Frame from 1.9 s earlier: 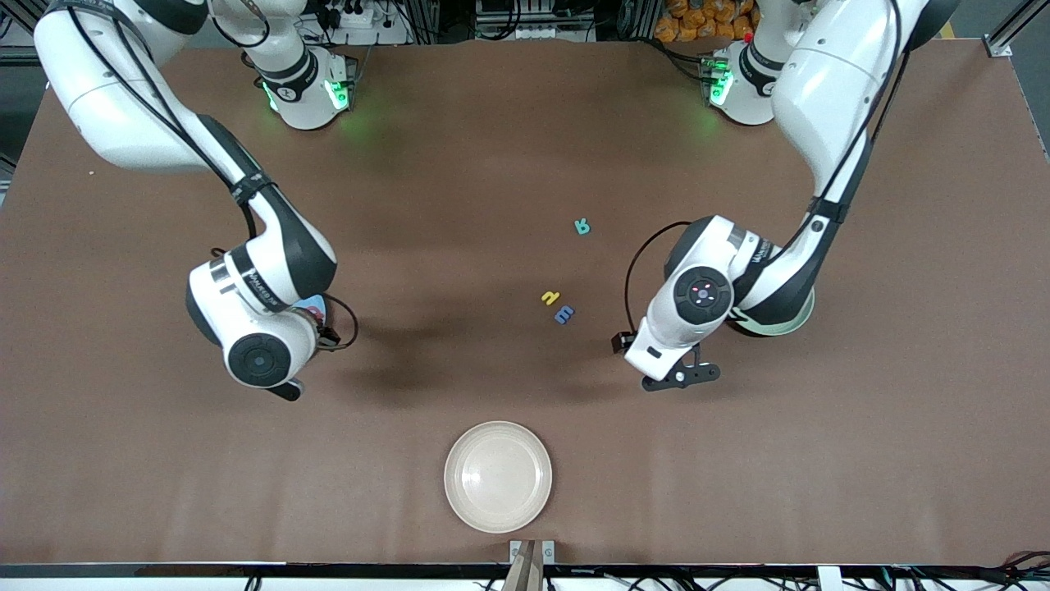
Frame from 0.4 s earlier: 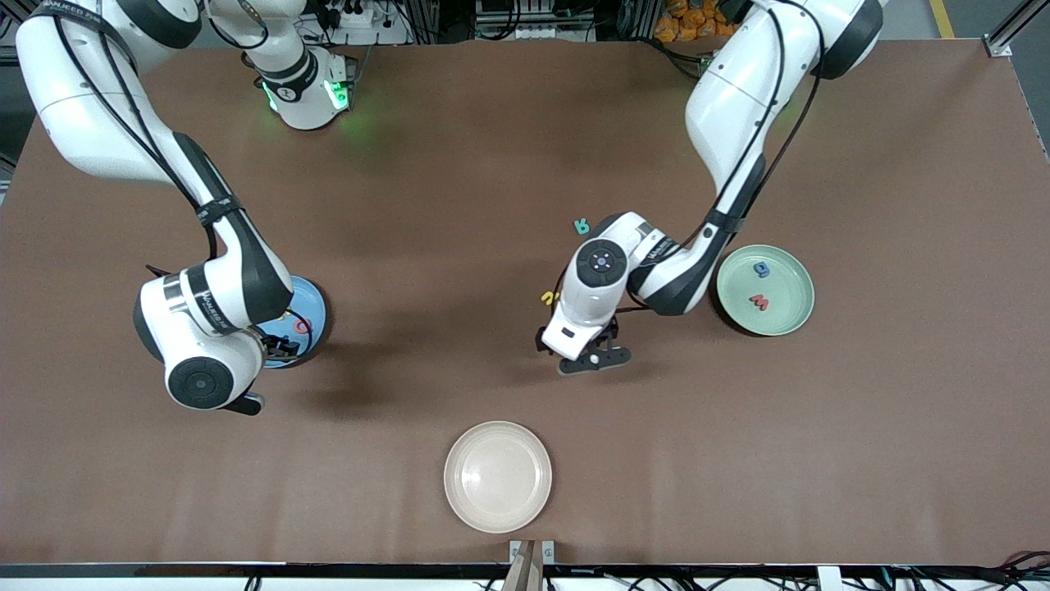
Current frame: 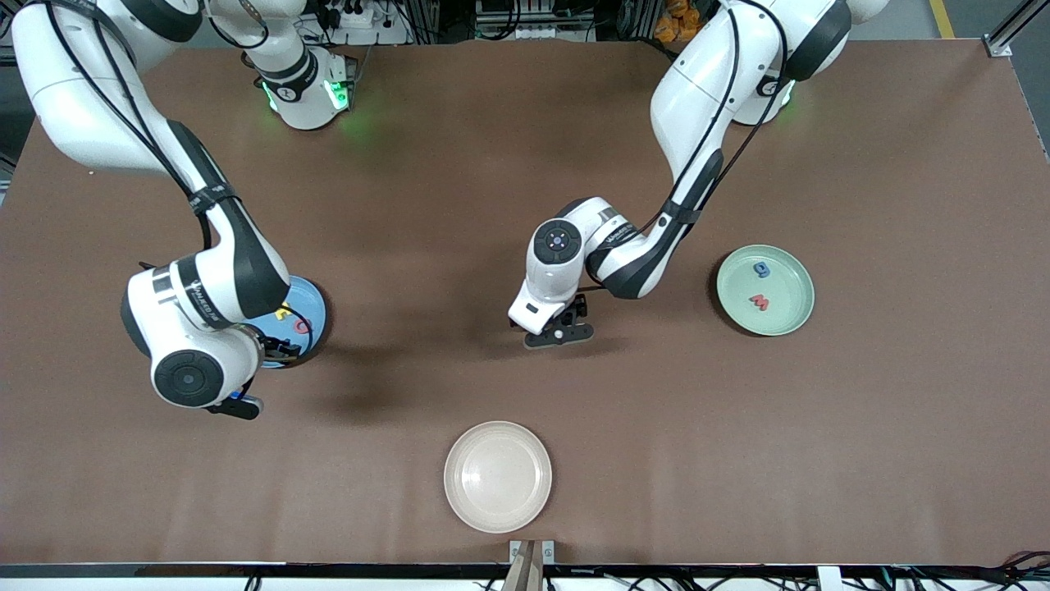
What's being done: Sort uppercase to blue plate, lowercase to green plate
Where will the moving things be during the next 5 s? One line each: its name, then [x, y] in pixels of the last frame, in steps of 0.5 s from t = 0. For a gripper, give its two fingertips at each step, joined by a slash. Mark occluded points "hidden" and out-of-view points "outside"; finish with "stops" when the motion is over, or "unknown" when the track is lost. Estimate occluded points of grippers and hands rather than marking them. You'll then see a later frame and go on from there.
robot's left gripper: [526, 327]/[567, 320] [558, 336]/[598, 325] [559, 328]/[601, 321] [558, 315]/[600, 312] [553, 308]/[594, 306] [545, 309]/[587, 308] [548, 313]/[590, 312] [548, 310]/[589, 310] [547, 310]/[587, 310] [552, 312]/[573, 313] [557, 314]/[569, 314]
robot's right gripper: [233, 328]/[283, 343] [184, 331]/[243, 337] [72, 298]/[141, 297] [60, 263]/[130, 261] [76, 254]/[141, 250] [84, 249]/[148, 244] [90, 246]/[154, 240] stops

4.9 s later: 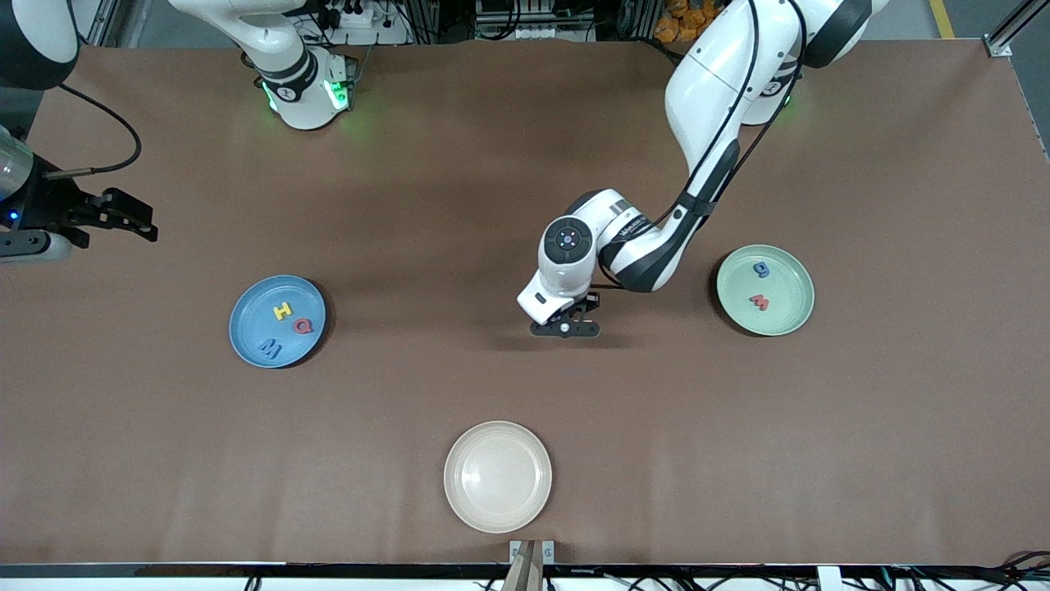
robot's left gripper: [556, 313]/[568, 313] [565, 324]/[577, 324] [593, 331]/[606, 330] [652, 327]/[666, 327] [706, 320]/[720, 321] [748, 305]/[762, 307] [750, 292]/[764, 294] [758, 287]/[772, 289] [752, 282]/[790, 288] stops
robot's right gripper: [91, 241]/[153, 236] [88, 242]/[151, 236] [89, 244]/[153, 237] [101, 245]/[165, 237] [180, 252]/[243, 237] [345, 248]/[400, 229] [456, 243]/[499, 222] [512, 247]/[549, 226] [540, 233]/[578, 218] [552, 238]/[589, 227] [557, 230]/[591, 220]

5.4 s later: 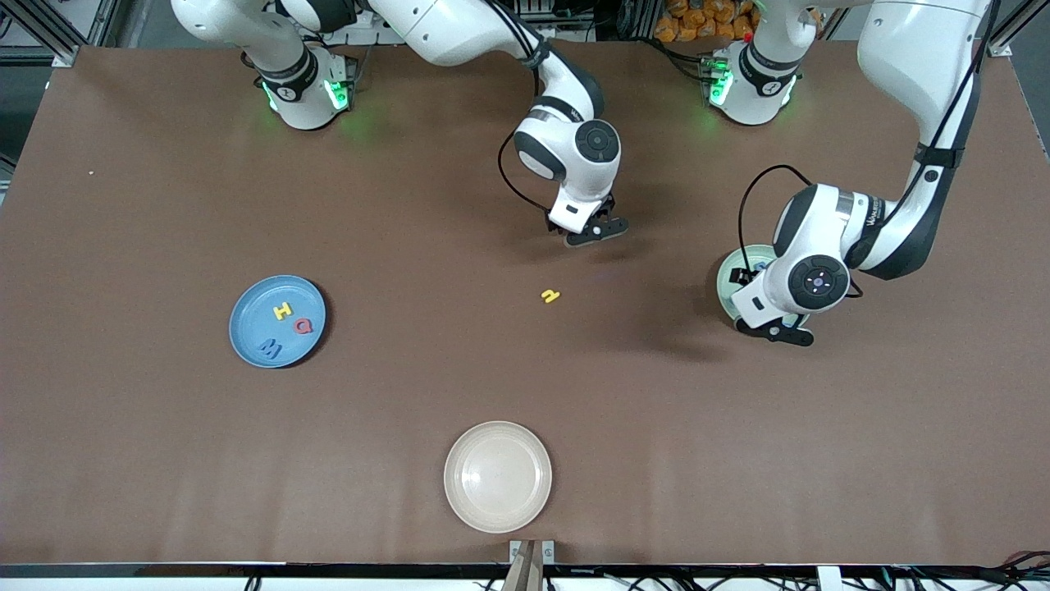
teal letter R: hidden hidden hidden hidden hidden [336, 325] hidden hidden hidden hidden [284, 330]
robot's left gripper: [745, 281]/[792, 290] [745, 281]/[791, 290] [743, 281]/[790, 290] [737, 289]/[785, 296] [698, 303]/[746, 304] [652, 327]/[698, 316] [596, 320]/[638, 302] [543, 309]/[581, 289] [544, 312]/[579, 292] [541, 301]/[575, 280] [539, 301]/[573, 281]
robot's right gripper: [560, 229]/[590, 220] [568, 229]/[589, 223] [565, 232]/[577, 230] [509, 257]/[522, 257] [431, 290]/[445, 291] [336, 325]/[350, 328] [276, 334]/[290, 337] [252, 327]/[265, 331] [249, 320]/[280, 329] [238, 324]/[282, 336] [221, 334]/[268, 344]

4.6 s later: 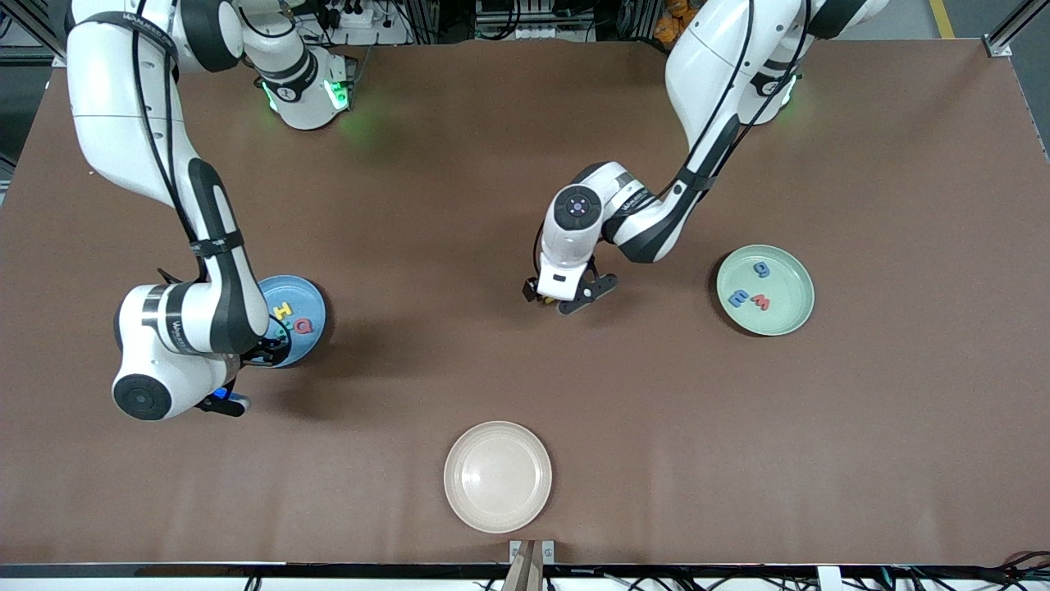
robot's right gripper: [235, 327]/[280, 339] [214, 338]/[262, 348] [150, 340]/[203, 355] [93, 298]/[152, 315] [32, 236]/[96, 253] [45, 234]/[108, 244] [32, 250]/[98, 247] [31, 242]/[101, 234] stops

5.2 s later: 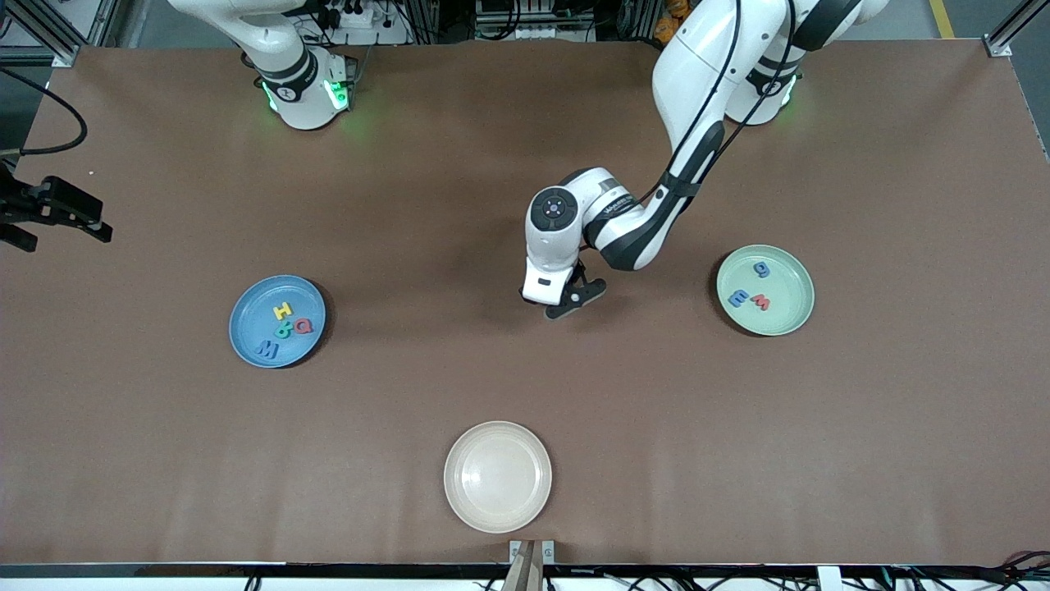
robot's left gripper: [544, 301]/[557, 293] [583, 328]/[598, 319] [644, 327]/[660, 320] [699, 308]/[717, 305] [727, 296]/[746, 297] [752, 298]/[772, 302] [720, 293]/[767, 299] [723, 292]/[771, 293] [731, 277]/[780, 277] [765, 297]/[819, 294] [827, 292]/[887, 285]

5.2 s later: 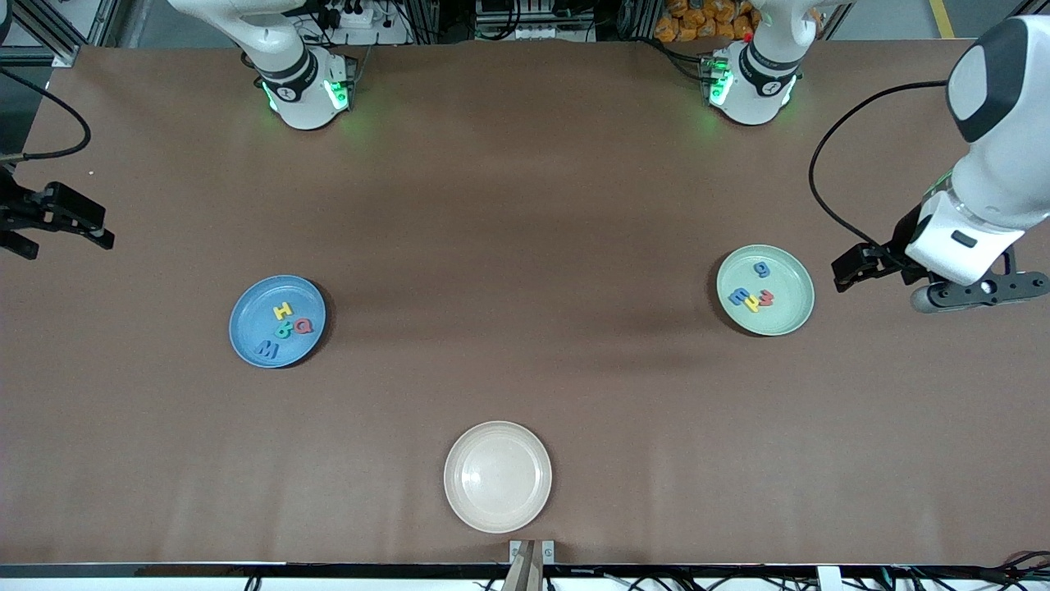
robot's left gripper: [839, 289]/[900, 281] [853, 276]/[918, 268] [869, 266]/[933, 258] [876, 267]/[939, 258] [863, 269]/[928, 266] [876, 272]/[944, 268] [881, 270]/[949, 266] [877, 270]/[944, 266] [861, 273]/[926, 270] [851, 267]/[916, 265] [853, 253]/[918, 251]
robot's right gripper: [40, 252]/[110, 243] [40, 253]/[110, 244] [38, 253]/[109, 244] [37, 253]/[107, 244] [55, 264]/[122, 256] [63, 258]/[128, 252] [52, 252]/[118, 249] [31, 244]/[100, 241] stops

